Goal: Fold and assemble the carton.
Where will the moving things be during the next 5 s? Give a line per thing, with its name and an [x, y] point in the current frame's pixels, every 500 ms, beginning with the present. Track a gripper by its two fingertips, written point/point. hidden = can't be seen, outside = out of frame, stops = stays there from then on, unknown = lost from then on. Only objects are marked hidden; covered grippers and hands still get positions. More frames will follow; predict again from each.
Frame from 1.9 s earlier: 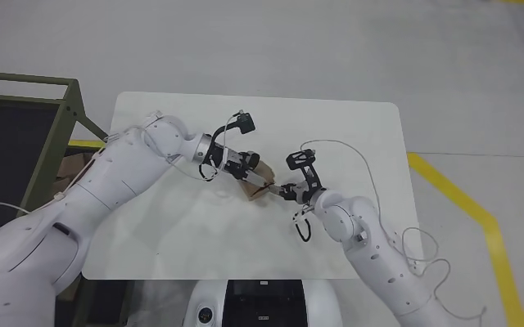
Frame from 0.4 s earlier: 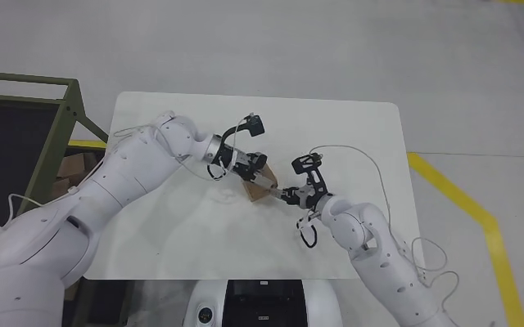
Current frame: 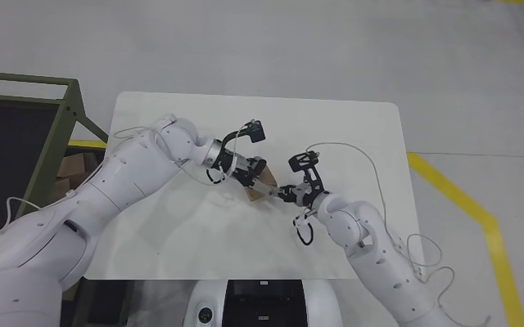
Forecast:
brown cardboard carton: [260, 182] [260, 181] [259, 181] [258, 180] [257, 178] [257, 178] [257, 178] [256, 177] [256, 176] stops
robot's left gripper: [262, 168]/[269, 194] [264, 169]/[269, 196] [264, 170]/[268, 198] [263, 171]/[267, 198] [261, 164]/[265, 190] [260, 165]/[264, 191] [261, 166]/[264, 192] [261, 166]/[264, 193] [261, 165]/[264, 191] [253, 154]/[261, 172] [257, 157]/[266, 173]

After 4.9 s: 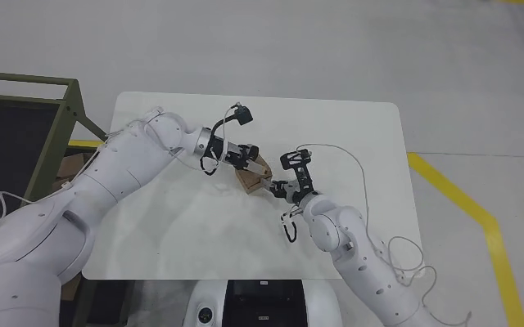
robot's left gripper: [256, 156]/[265, 173] [258, 157]/[267, 173] [260, 161]/[269, 179] [260, 162]/[269, 180] [261, 162]/[271, 179] [261, 161]/[271, 179] [261, 161]/[270, 179] [259, 163]/[268, 181] [261, 157]/[266, 178] [233, 144]/[232, 166] [223, 144]/[220, 167]
robot's right gripper: [258, 181]/[298, 170] [257, 179]/[298, 168] [258, 179]/[299, 169] [259, 179]/[299, 170] [259, 176]/[298, 168] [256, 174]/[296, 167] [257, 176]/[297, 167] [257, 178]/[297, 168] [254, 177]/[294, 168] [246, 185]/[288, 162] [245, 185]/[289, 164]

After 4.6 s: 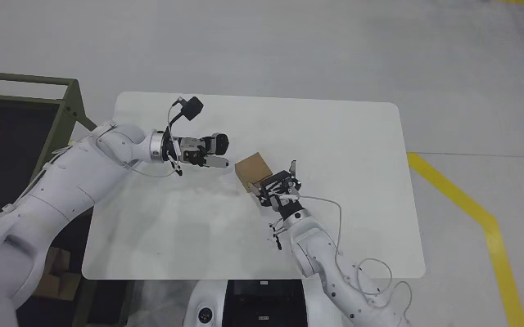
brown cardboard carton: [254, 172] [256, 172] [259, 172] [260, 172] [260, 171] [260, 167] [260, 161] [262, 158] [264, 160] [265, 171] [265, 171]
robot's left gripper: [227, 143]/[226, 166] [223, 145]/[221, 167] [223, 144]/[219, 165] [226, 145]/[223, 165] [226, 144]/[223, 164] [225, 143]/[223, 162] [225, 143]/[223, 162] [224, 143]/[223, 162] [219, 137]/[215, 157] stops
robot's right gripper: [245, 185]/[289, 163] [245, 187]/[288, 165] [241, 188]/[282, 165] [243, 187]/[288, 171] [240, 180]/[284, 167] [237, 175]/[281, 166] [239, 168]/[280, 161] [246, 161]/[273, 157] [251, 167]/[281, 161] [251, 184]/[283, 172] [252, 185]/[283, 172]

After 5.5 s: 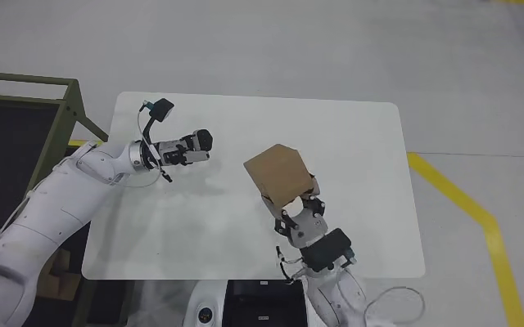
brown cardboard carton: [280, 175] [292, 169] [335, 145] [371, 121] [392, 105] [366, 103] [309, 111] [261, 120] [243, 134] [236, 136] [288, 127]
robot's right gripper: [263, 195]/[301, 173] [278, 208]/[321, 169] [302, 186]/[357, 143] [359, 145]/[444, 136] [340, 124]/[451, 132] [317, 120]/[422, 127] [261, 141]/[336, 112] [237, 155]/[303, 112] [222, 181]/[278, 126] [220, 178]/[275, 121] [267, 152]/[323, 126]

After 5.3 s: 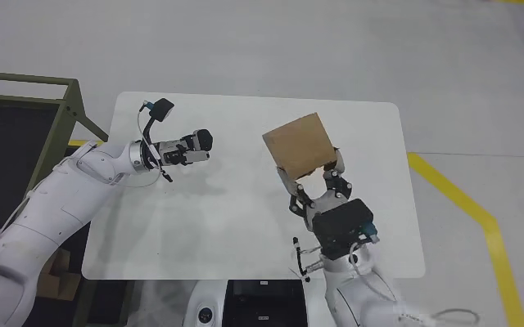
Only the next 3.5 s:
brown cardboard carton: [300, 146] [269, 159] [266, 163] [262, 168] [260, 173] stops
robot's left gripper: [211, 138]/[206, 157] [211, 138]/[206, 157] [211, 138]/[206, 158] [211, 138]/[206, 157] [211, 138]/[206, 158] [211, 138]/[206, 157] [207, 134]/[204, 152] [190, 125]/[216, 143]
robot's right gripper: [278, 167]/[325, 148] [259, 175]/[289, 158] [257, 177]/[283, 163] [253, 180]/[277, 166] [248, 188]/[275, 172] [245, 202]/[285, 175] [312, 182]/[356, 173] [331, 174]/[374, 169]

